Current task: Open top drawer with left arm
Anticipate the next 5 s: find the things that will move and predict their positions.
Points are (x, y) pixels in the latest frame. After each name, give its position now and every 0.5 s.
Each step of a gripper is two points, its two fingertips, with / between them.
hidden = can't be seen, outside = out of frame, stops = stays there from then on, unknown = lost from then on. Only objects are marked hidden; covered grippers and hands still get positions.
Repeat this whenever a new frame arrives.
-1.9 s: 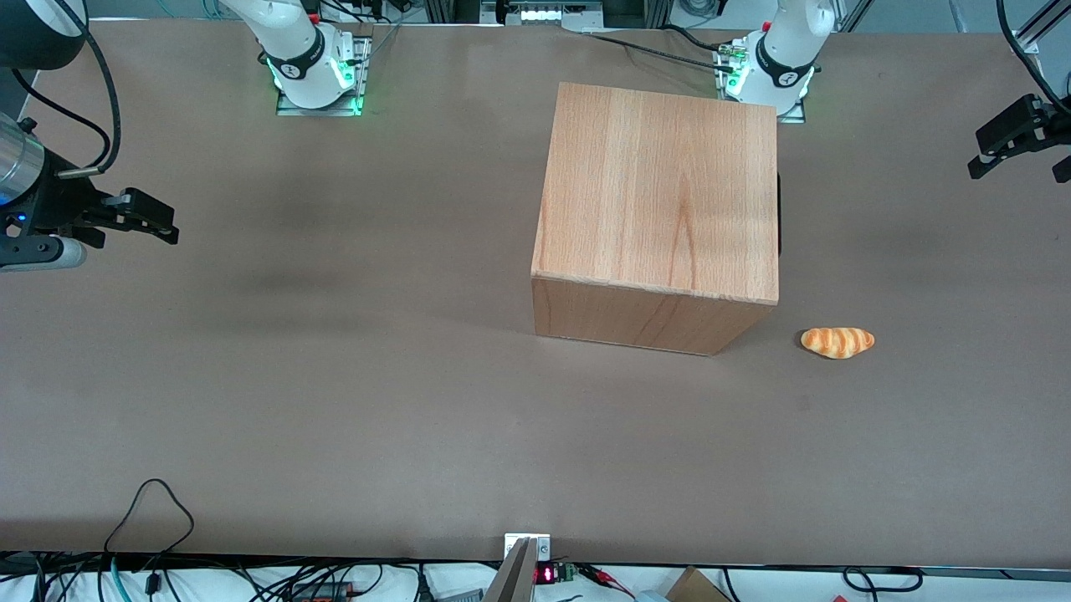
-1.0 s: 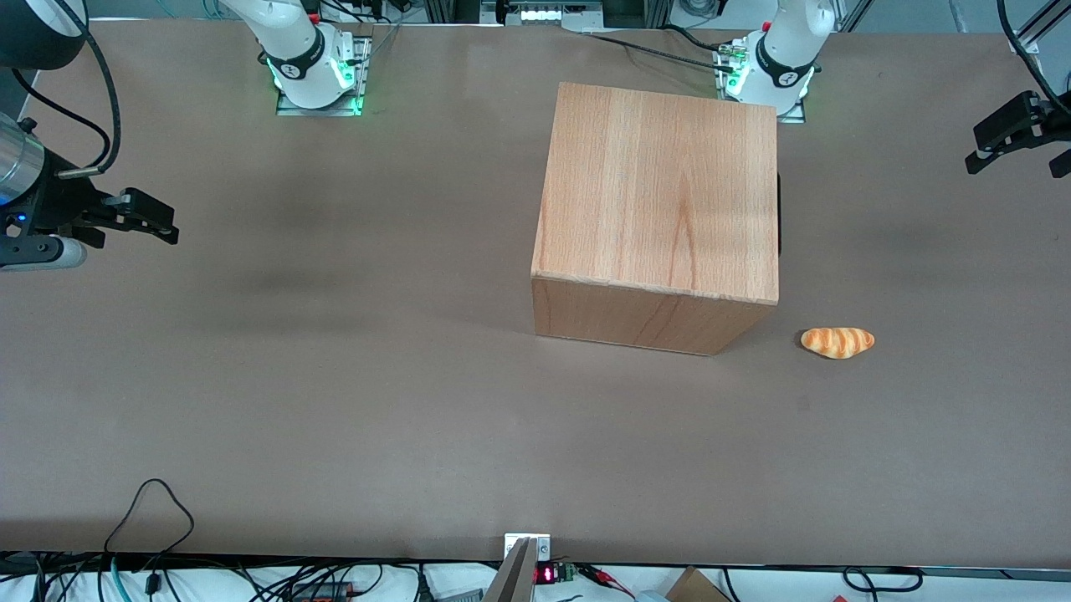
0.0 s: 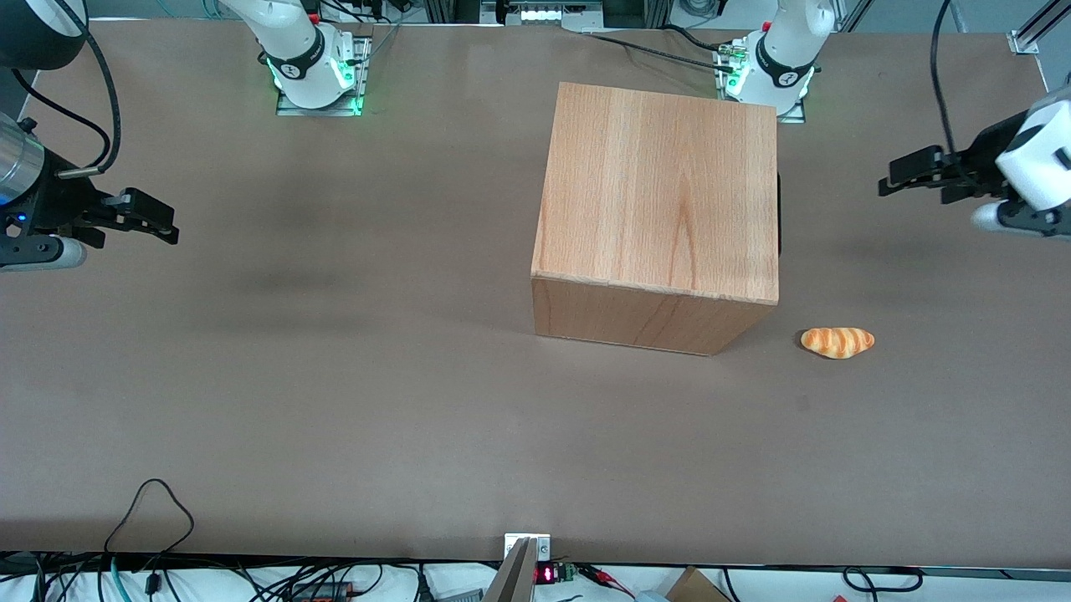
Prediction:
wooden top drawer with black handle: (690, 217) (690, 217) (690, 217) (690, 217) (690, 217) (690, 217) (690, 217) (690, 217) (690, 217) (703, 219) (718, 221)
right gripper: (889, 174)/(880, 191) (827, 195)/(822, 209) (807, 201)/(803, 214) (789, 206)/(785, 217) (781, 205)/(776, 216) (775, 204)/(770, 216) (772, 204)/(768, 216) (770, 207)/(768, 214) (771, 207)/(770, 214) (786, 210)/(784, 217) (802, 213)/(800, 219)

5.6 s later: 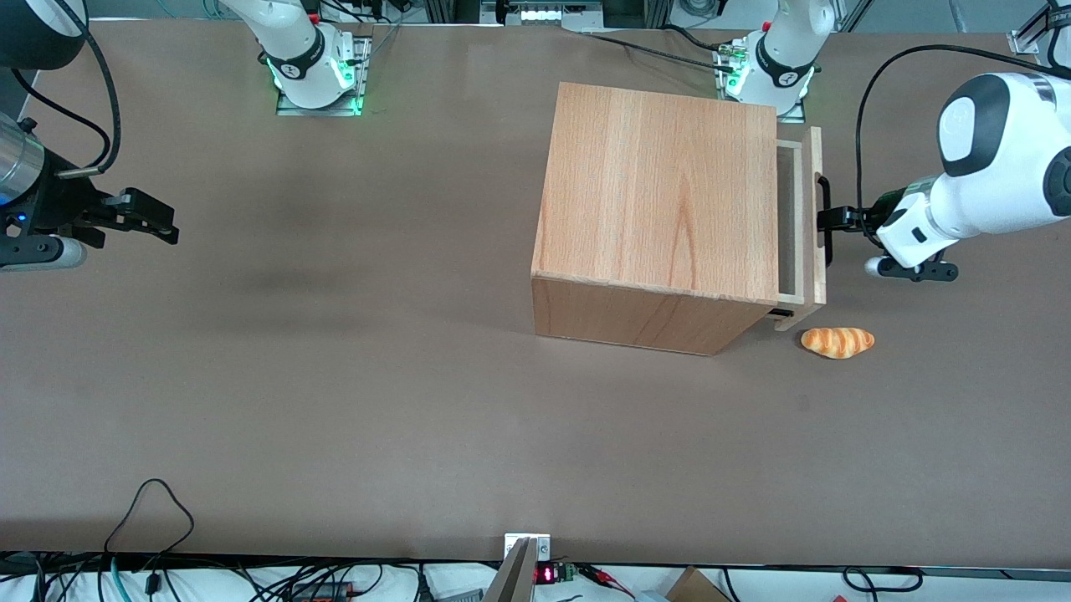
wooden top drawer with black handle: (735, 222) (755, 224) (775, 226) (794, 228) (806, 229) stops
right gripper: (820, 216)/(818, 222) (841, 219)/(840, 225) (863, 222)/(861, 228) (883, 224)/(881, 231) (902, 225)/(898, 232) (933, 225)/(924, 236) (967, 212)/(956, 228) (960, 195)/(950, 218) (956, 182)/(948, 209) (956, 175)/(950, 203) (957, 167)/(952, 197)

